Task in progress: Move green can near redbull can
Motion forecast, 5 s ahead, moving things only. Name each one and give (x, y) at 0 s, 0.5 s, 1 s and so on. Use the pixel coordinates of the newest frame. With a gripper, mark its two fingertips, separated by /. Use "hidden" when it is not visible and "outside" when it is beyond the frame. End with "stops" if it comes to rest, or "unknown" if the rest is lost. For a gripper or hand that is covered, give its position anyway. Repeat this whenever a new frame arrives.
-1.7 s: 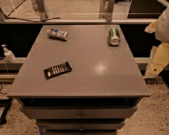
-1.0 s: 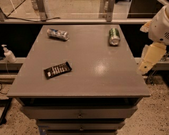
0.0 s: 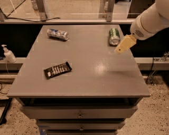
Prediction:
green can: (114, 37) (114, 37) (114, 37) (114, 37) (114, 37) (114, 37) (114, 37) (114, 37) (112, 36) (111, 34) (110, 31)
robot gripper with yellow fingers: (116, 52)/(125, 38) (116, 51)/(125, 37) (116, 51)/(125, 36) (109, 46)/(119, 34) (106, 42)/(115, 32) (104, 40)/(114, 31) (102, 39)/(115, 32) (102, 40)/(116, 33) (105, 40)/(116, 33) (105, 39)/(115, 32) (105, 36)/(114, 29)

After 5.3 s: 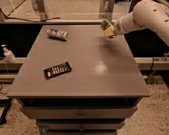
green can: (109, 29) (107, 28) (102, 26) (93, 25) (83, 27) (79, 30) (77, 33) (77, 36) (76, 37) (74, 39) (73, 41)
robot gripper with yellow fingers: (104, 34)/(113, 27) (103, 33)/(111, 26) (98, 32)/(105, 25) (91, 31)/(97, 24) (81, 32)/(87, 25) (77, 36)/(82, 28) (76, 39)/(79, 32) (75, 41)/(79, 34) (74, 43)/(78, 36) (73, 44)/(77, 37) (72, 47)/(77, 37)

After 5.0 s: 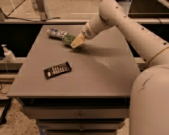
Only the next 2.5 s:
robot gripper with yellow fingers: (72, 47)/(77, 37) (70, 50)/(78, 37) (71, 49)/(78, 37) (77, 45)/(85, 34) (83, 40)/(91, 31) (87, 37)/(95, 29)

